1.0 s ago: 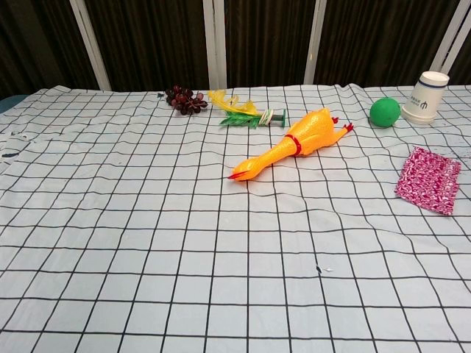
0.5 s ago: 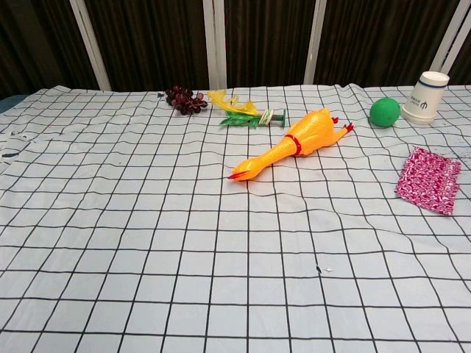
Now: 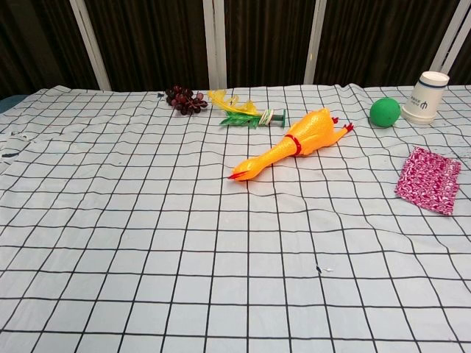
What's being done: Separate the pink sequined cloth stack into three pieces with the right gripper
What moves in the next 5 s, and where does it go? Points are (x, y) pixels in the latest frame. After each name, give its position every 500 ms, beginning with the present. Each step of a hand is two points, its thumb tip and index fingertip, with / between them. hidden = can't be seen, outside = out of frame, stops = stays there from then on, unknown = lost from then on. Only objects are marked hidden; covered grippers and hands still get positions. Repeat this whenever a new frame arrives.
pink patterned card: (425, 196) (425, 196) (425, 196) (425, 196) (425, 196) (422, 199) (416, 206) (409, 213) (407, 215) (409, 214) (405, 219)
right robot hand: outside outside (470, 188)/(466, 149) (470, 207)/(432, 175) (470, 215)/(420, 186) (464, 220)/(416, 194) (457, 226)/(407, 202) (451, 236)/(396, 211) (450, 237)/(392, 212) (457, 235)/(403, 210) (455, 243)/(400, 217)

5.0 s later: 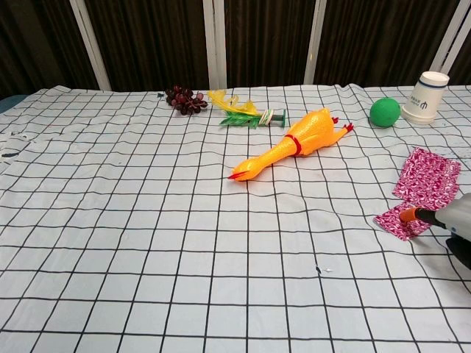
pink patterned card: (405, 219) (390, 240) (388, 240) stops
pink patterned card: (423, 196) (422, 196) (422, 196) (422, 196) (421, 197) (410, 199) (390, 199) (368, 194) (343, 188) (325, 187) (325, 186)
right robot hand: (455, 243)/(400, 217) (444, 267)/(383, 237) (458, 224)/(405, 200) (467, 218)/(427, 193) (470, 217)/(430, 195) (460, 219)/(415, 199) (435, 218)/(393, 198) (408, 212)/(369, 193) (380, 205)/(344, 187) (370, 197)/(335, 174) (420, 168)/(382, 124)

